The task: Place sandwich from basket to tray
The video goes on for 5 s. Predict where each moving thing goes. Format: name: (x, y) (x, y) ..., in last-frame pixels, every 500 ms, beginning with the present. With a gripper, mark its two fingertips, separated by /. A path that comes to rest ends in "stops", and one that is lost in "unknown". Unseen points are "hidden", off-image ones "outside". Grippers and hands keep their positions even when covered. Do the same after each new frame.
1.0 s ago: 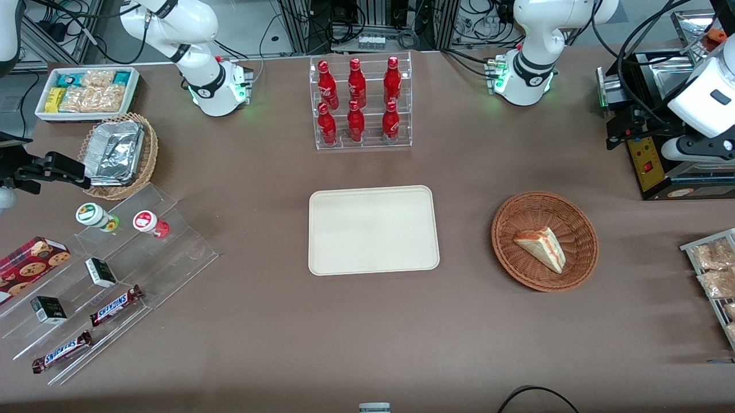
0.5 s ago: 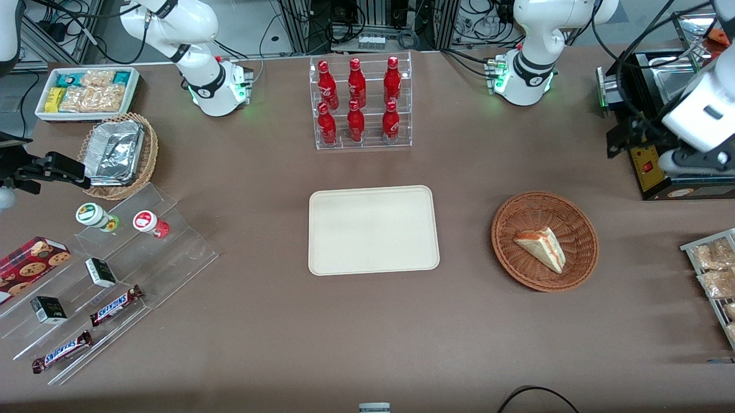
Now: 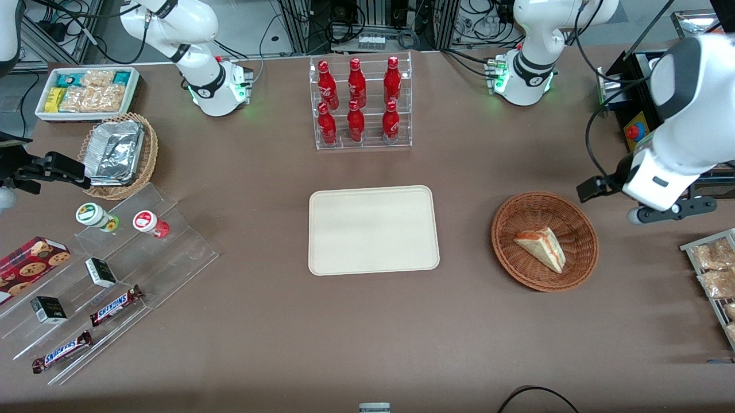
triangular sandwich: (542, 247) (542, 247) (542, 247) (542, 247) (542, 247) (542, 247) (544, 245) (548, 232) (525, 203) (464, 186) (414, 198)
gripper: (582, 199)/(623, 191) (571, 226)/(600, 206) (556, 242)/(581, 221) (541, 247)/(564, 226) (538, 247)/(560, 227) (534, 248)/(555, 228) (539, 243)/(547, 236) (553, 222)/(557, 219) (522, 194)/(527, 191) (448, 165)/(454, 163) (407, 170)/(412, 169)

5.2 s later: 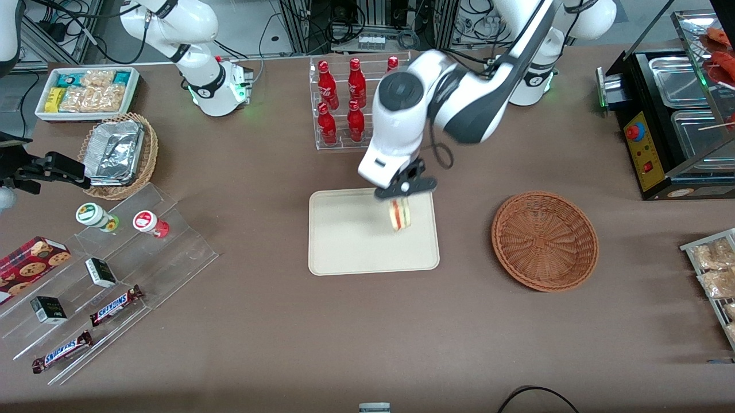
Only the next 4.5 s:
triangular sandwich: (399, 210) (380, 225) (373, 227) (369, 224) stops
gripper: (391, 187)/(397, 186) (370, 203)/(375, 202) (370, 210)/(375, 210) (365, 208)/(369, 208) (354, 208)/(377, 207) (358, 205)/(392, 199) (423, 205)/(459, 189) (514, 196)/(553, 178) (581, 170)/(625, 155) (616, 140)/(664, 133)

